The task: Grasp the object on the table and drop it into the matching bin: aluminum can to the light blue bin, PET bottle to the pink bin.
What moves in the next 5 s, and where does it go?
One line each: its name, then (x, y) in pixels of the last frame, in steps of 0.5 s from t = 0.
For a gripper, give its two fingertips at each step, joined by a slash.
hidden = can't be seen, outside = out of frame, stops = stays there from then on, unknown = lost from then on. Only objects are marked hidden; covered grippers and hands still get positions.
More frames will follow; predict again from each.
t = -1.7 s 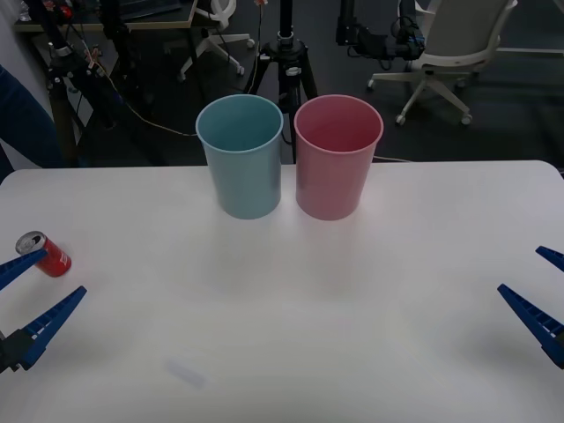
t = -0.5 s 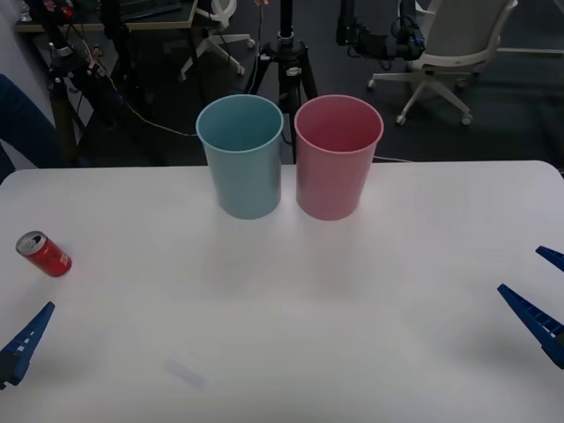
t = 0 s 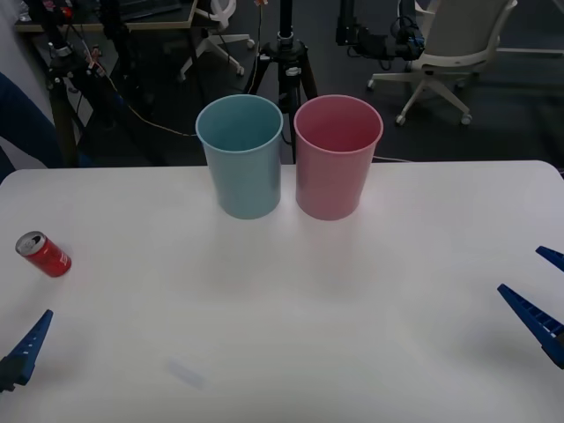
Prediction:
red cola can: (44, 254) (44, 254) (44, 254) (44, 254) (44, 254) (44, 254) (43, 254) (42, 254) (38, 252) (42, 247) (63, 241)
left gripper: (0, 286)/(50, 311) (0, 274)/(52, 294) (2, 264)/(57, 279) (5, 256)/(61, 267) (11, 249)/(66, 258) (16, 243)/(70, 249) (23, 239)/(69, 243) (30, 238)/(60, 241) (33, 235)/(52, 237) (38, 230)/(58, 232) (58, 223)/(79, 228)

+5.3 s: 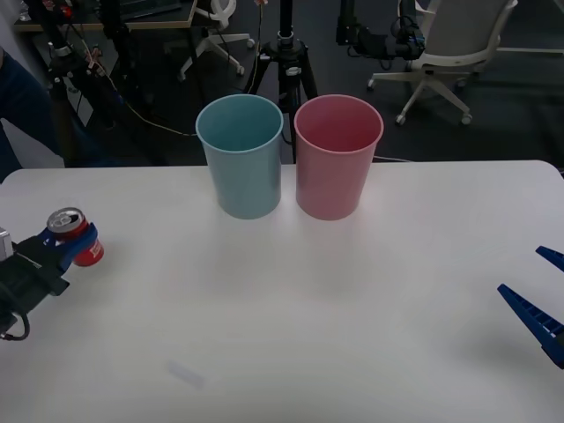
red cola can: (76, 236) (76, 215) (77, 195) (78, 145) (130, 101) (175, 72) (212, 60) (226, 63) (233, 68) hidden hidden
left gripper: (71, 219)/(93, 225) (74, 198)/(95, 205) (77, 177)/(97, 185) (81, 131)/(101, 139) (133, 81)/(153, 89) (180, 52)/(199, 60) (215, 43)/(232, 51) (228, 46)/(246, 54) (236, 50)/(254, 58) (235, 46)/(267, 64) (235, 43)/(275, 69)

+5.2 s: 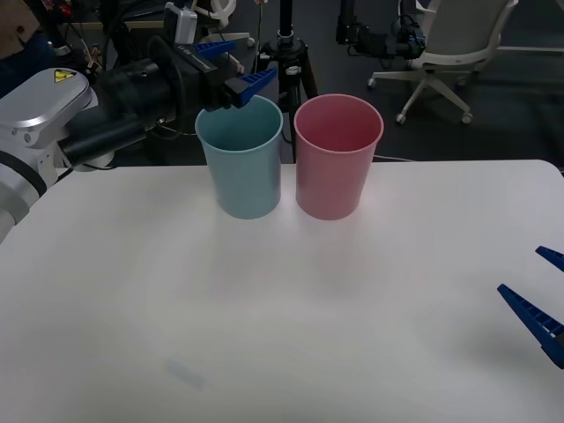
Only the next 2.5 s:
left gripper: (236, 42)/(277, 70) (214, 43)/(252, 72) (180, 53)/(218, 84) (145, 85)/(180, 118) (106, 142)/(143, 176) (66, 198)/(106, 234)

